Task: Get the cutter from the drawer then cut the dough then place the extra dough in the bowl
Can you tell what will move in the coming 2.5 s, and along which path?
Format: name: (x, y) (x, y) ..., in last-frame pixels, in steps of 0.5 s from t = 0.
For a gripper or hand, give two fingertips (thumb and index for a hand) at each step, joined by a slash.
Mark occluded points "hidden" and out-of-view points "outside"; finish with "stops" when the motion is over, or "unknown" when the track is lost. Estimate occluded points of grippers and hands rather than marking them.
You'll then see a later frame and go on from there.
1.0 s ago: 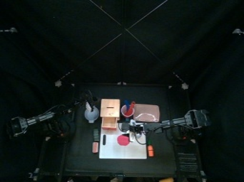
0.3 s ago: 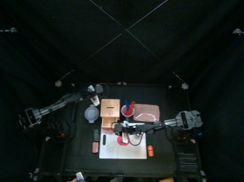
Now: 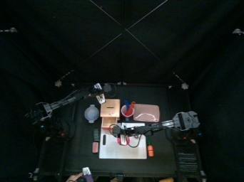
wooden drawer with red front: (109, 123) (109, 123) (109, 123) (109, 122) (109, 119) (110, 115)
hand on the left: (83, 181)/(82, 173) (89, 180)/(90, 168) (89, 181)/(91, 169) stops
robot's left gripper: (108, 93)/(108, 96) (112, 93)/(113, 96) (113, 94)/(113, 97) (113, 95)/(113, 98) stops
robot's right gripper: (114, 138)/(114, 137) (110, 139)/(110, 139) (107, 139)/(107, 138) (106, 133)/(106, 133) (107, 130)/(107, 129) (107, 126)/(107, 125)

